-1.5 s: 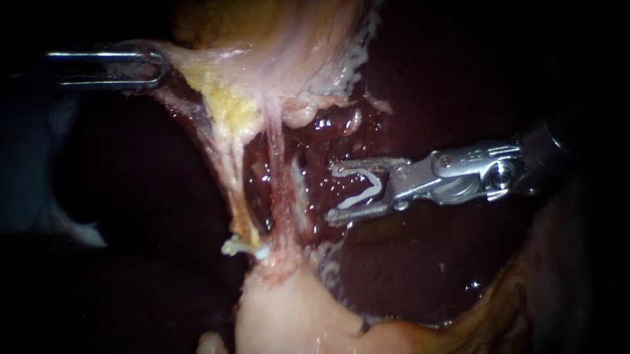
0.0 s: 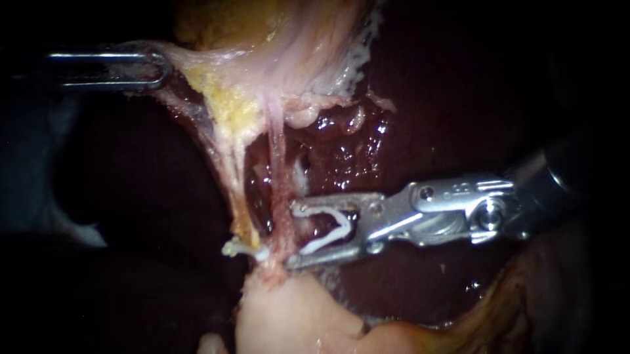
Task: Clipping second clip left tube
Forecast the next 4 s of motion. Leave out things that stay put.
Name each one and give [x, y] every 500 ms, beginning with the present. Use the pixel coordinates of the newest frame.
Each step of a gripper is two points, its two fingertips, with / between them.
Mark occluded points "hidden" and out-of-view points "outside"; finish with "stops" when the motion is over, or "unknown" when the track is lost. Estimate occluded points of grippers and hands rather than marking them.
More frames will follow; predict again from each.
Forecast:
white surgical clip: [326, 227] [307, 224] [310, 227] [317, 246] [305, 227] [282, 213] [258, 228] [242, 249] [232, 274]
closed white clip: [244, 249] [242, 250] [243, 251] [245, 250] [244, 249] [243, 249] [242, 244] [236, 253] [227, 272]
yellowish tissue tube: [234, 193] [234, 193] [234, 193] [234, 193] [234, 193] [234, 193] [236, 191] [234, 197] [229, 209]
right gripper: [293, 207]/[287, 264] [275, 206]/[267, 261] [277, 208]/[270, 264] [279, 226]/[276, 284] [270, 211]/[265, 263] [250, 198]/[239, 248] [228, 212]/[218, 263] [211, 233]/[203, 284] [199, 257]/[193, 311]

